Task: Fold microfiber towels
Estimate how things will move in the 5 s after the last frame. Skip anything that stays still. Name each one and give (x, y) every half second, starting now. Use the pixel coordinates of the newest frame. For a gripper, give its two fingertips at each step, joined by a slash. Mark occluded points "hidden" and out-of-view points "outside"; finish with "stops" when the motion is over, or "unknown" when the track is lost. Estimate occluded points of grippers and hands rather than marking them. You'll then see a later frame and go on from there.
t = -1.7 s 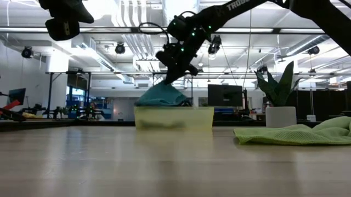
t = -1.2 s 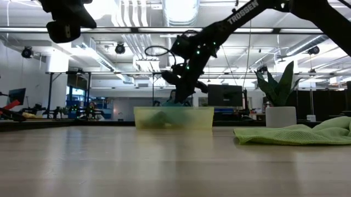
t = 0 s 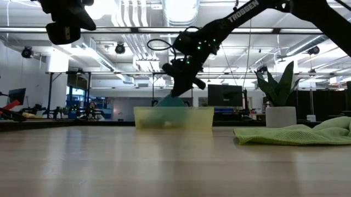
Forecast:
teal microfiber towel: (169, 110) (169, 111) (169, 113) (168, 115) (167, 117) (167, 118) (167, 118) (163, 118) (160, 118) (158, 117) (159, 107)
translucent yellow plastic bin: (174, 118) (174, 118) (174, 118) (174, 118) (174, 118) (174, 118) (174, 118) (170, 118) (165, 118) (162, 118) (161, 118)
robot's left gripper: (94, 29)/(94, 29) (101, 28)/(101, 28) (117, 16)/(117, 16) (128, 8)/(128, 8) (147, 10)/(147, 10) (160, 5)/(160, 5) (155, 5)/(155, 5) (153, 6)/(153, 6) (152, 6)/(152, 6) (149, 8)/(149, 8) (124, 31)/(124, 31)
robot's right gripper: (172, 97)/(173, 97) (169, 95)/(170, 95) (171, 96)/(180, 102) (178, 100)/(188, 107) (182, 101)/(191, 106) (183, 106)/(189, 110) (178, 112)/(186, 118) (175, 109)/(180, 115) (173, 110)/(178, 115) (174, 113)/(174, 113) (172, 103)/(172, 103)

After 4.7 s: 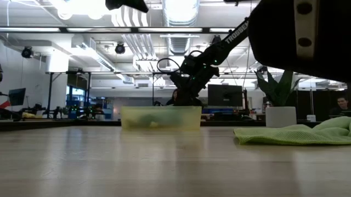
teal microfiber towel: (158, 117) (160, 101) (160, 88) (152, 93) (148, 97) (143, 96) (140, 102) (145, 109) (149, 115) stops
robot's left gripper: (146, 12)/(146, 12) (120, 37)/(120, 37) (115, 43)/(115, 43) (112, 38)/(112, 38) (112, 40)/(112, 40) (110, 41)/(110, 41) (110, 37)/(110, 37) (112, 36)/(112, 36) (114, 34)/(114, 34) stops
robot's right gripper: (172, 110)/(172, 110) (171, 90)/(171, 90) (165, 70)/(165, 70) (154, 74)/(154, 74) (152, 83)/(152, 83) (147, 78)/(147, 78) (143, 88)/(143, 88) (152, 95)/(152, 95) (158, 102)/(159, 103) (160, 103)/(168, 108) (152, 83)/(160, 90)

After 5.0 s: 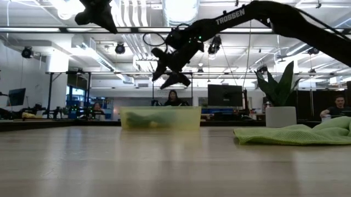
translucent yellow plastic bin: (161, 118) (161, 118) (161, 118) (161, 118) (161, 118) (160, 118) (159, 118) (157, 118) (157, 118) (156, 118) (153, 118)
robot's left gripper: (116, 33)/(116, 33) (117, 31)/(117, 31) (117, 30)/(117, 30) (117, 30)/(117, 30) (116, 27)/(116, 27) (113, 24)/(113, 24) stops
robot's right gripper: (152, 83)/(160, 90) (159, 113)/(167, 117) (163, 94)/(170, 98) (174, 103)/(182, 106) (166, 105)/(173, 110) (167, 113)/(175, 118) (167, 113)/(175, 117) (164, 114)/(172, 118) (166, 115)/(170, 117) (166, 115)/(166, 115) (160, 105)/(160, 105)

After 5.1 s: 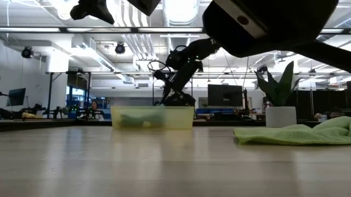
teal microfiber towel: (143, 118) (143, 119) (143, 119) (143, 119) (143, 119) (143, 119) (140, 119) (137, 119) (135, 119) stops
translucent yellow plastic bin: (152, 118) (152, 118) (152, 118) (152, 118) (152, 118) (152, 118) (150, 118) (147, 118) (144, 118) stops
robot's left gripper: (113, 23)/(113, 23) (113, 23)/(113, 23) (113, 24)/(113, 24) (123, 45)/(123, 45) (147, 54)/(147, 54) (143, 79)/(143, 79) (133, 104)/(133, 104) (127, 110)/(127, 110) (116, 118)/(116, 118) (122, 111)/(122, 111) (124, 107)/(124, 107)
robot's right gripper: (160, 105)/(160, 105) (159, 106)/(160, 107) (157, 98)/(164, 103) (151, 86)/(157, 91) (175, 64)/(179, 67) (177, 66)/(178, 67) (160, 83)/(160, 83) (157, 102)/(158, 102) (154, 110)/(154, 110) (150, 105)/(150, 105) (146, 104)/(146, 104)

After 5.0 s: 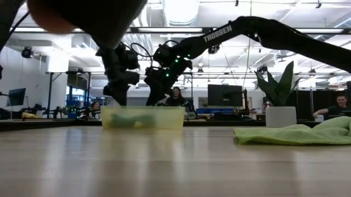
teal microfiber towel: (133, 119) (132, 119) (127, 119) (127, 119) (127, 119) (127, 119) (133, 119) (140, 120) (149, 120) (157, 120) (160, 120)
translucent yellow plastic bin: (143, 118) (143, 118) (138, 117) (138, 117) (138, 117) (138, 117) (144, 117) (151, 118) (160, 118) (168, 118) (171, 118)
robot's left gripper: (124, 107)/(124, 107) (119, 122)/(119, 122) (122, 113)/(122, 113) (124, 87)/(124, 87) (121, 47)/(121, 47) (99, 70)/(99, 70) (83, 108)/(83, 108) (97, 125)/(97, 125) (122, 110)/(122, 110) (133, 111)/(133, 111) (134, 77)/(134, 77)
robot's right gripper: (146, 104)/(146, 104) (147, 108)/(147, 108) (150, 108)/(150, 108) (165, 103)/(165, 103) (154, 113)/(154, 113) (157, 89)/(157, 89) (175, 41)/(175, 41) (178, 38)/(178, 38) (179, 30)/(179, 30) (176, 27)/(176, 27) (199, 40)/(199, 40)

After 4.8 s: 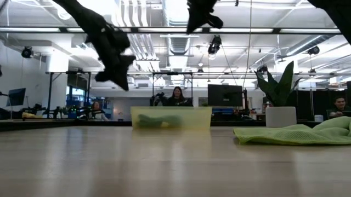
robot's left gripper: (127, 90)/(127, 90) (150, 79)/(150, 79) (168, 105)/(168, 105) (171, 112)/(171, 112) (175, 103)/(175, 103) (191, 69)/(191, 69) (208, 13)/(208, 13) (210, 23)/(210, 23) (224, 37)/(223, 35) (236, 68)/(230, 55) (255, 92)/(248, 82)
robot's right gripper: (187, 34)/(187, 34) (200, 40)/(200, 40) (210, 29)/(210, 29) (214, 25)/(214, 25) (215, 25)/(215, 25) (219, 11)/(219, 11) outside (240, 15)/(240, 15) outside/(245, 0) (249, 0)/(249, 1) outside

